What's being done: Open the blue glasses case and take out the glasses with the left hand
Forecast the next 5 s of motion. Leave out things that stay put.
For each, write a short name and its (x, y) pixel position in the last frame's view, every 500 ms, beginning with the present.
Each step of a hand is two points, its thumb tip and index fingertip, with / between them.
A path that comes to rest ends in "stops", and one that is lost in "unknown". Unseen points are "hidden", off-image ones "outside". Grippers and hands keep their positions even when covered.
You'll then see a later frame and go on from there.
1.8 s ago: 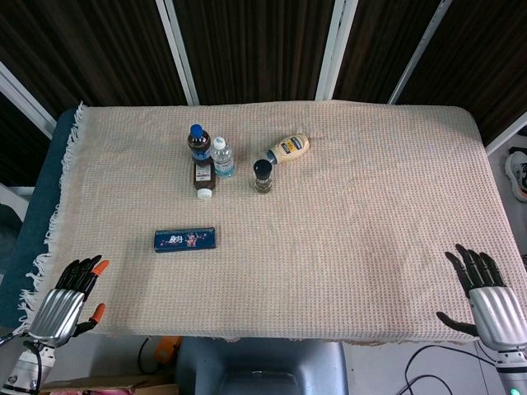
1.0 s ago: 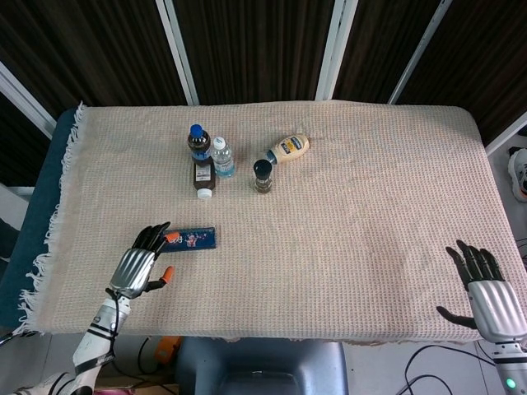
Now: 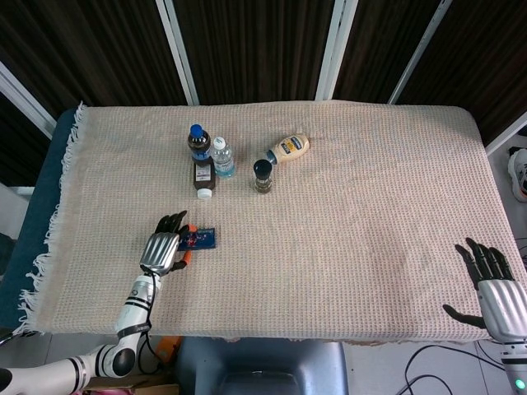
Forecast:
blue glasses case: (185, 240) (185, 242) (184, 245) (188, 240) (190, 235) (189, 236) (180, 237) (168, 242) (166, 261) (165, 279) (173, 291)
wire-rimmed glasses: hidden hidden (183, 249) (182, 248) (182, 248) (181, 249) (176, 249) (170, 254) (172, 265) (175, 276) (182, 281)
left hand: (189, 251)/(195, 228) (190, 251)/(195, 233) (191, 243)/(193, 233) (192, 228)/(193, 205) (176, 231)/(182, 216) (160, 247)/(170, 245) (142, 246)/(149, 244) (138, 258)/(142, 261) (158, 280)/(165, 280) (178, 298)/(186, 296) (196, 293)/(201, 297)

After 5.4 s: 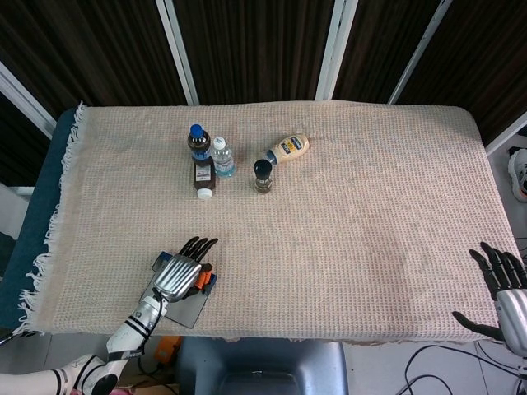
blue glasses case: (178, 290) (182, 282) (182, 282) (182, 282) (182, 282) (182, 282) (182, 282) (182, 282) (177, 277) (173, 266) (166, 250)
wire-rimmed glasses: (183, 275) (181, 267) (181, 267) (181, 267) (181, 267) (181, 267) (181, 267) (181, 267) (179, 262) (174, 252) (166, 236)
left hand: (203, 273)/(207, 281) (197, 252)/(200, 258) (194, 255)/(203, 239) (173, 262)/(181, 245) (170, 265)/(176, 251) (174, 263)/(180, 251) (180, 262)/(185, 249) (180, 261)/(185, 250) (178, 256)/(184, 246) (173, 245)/(178, 235) (163, 229)/(168, 220)

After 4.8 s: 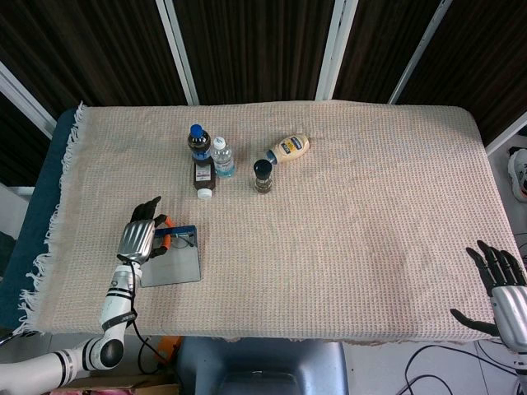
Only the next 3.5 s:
blue glasses case: (170, 256) (161, 240) (158, 233) (155, 229) (155, 230) (153, 219) (150, 208) (150, 208)
wire-rimmed glasses: (170, 242) (161, 227) (157, 220) (154, 217) (159, 246) (161, 253) stops
left hand: (168, 235)/(172, 225) (156, 221)/(161, 211) (154, 213)/(156, 204) (151, 210)/(154, 201) (152, 210)/(153, 201) (148, 201)/(149, 190) (146, 203)/(143, 174) (157, 226)/(157, 188)
right hand: (451, 310)/(467, 249) (454, 310)/(470, 249) (455, 310)/(473, 249) (457, 310)/(476, 248) (457, 310)/(476, 248) (459, 311)/(478, 249) (460, 309)/(480, 247) (448, 311)/(462, 249)

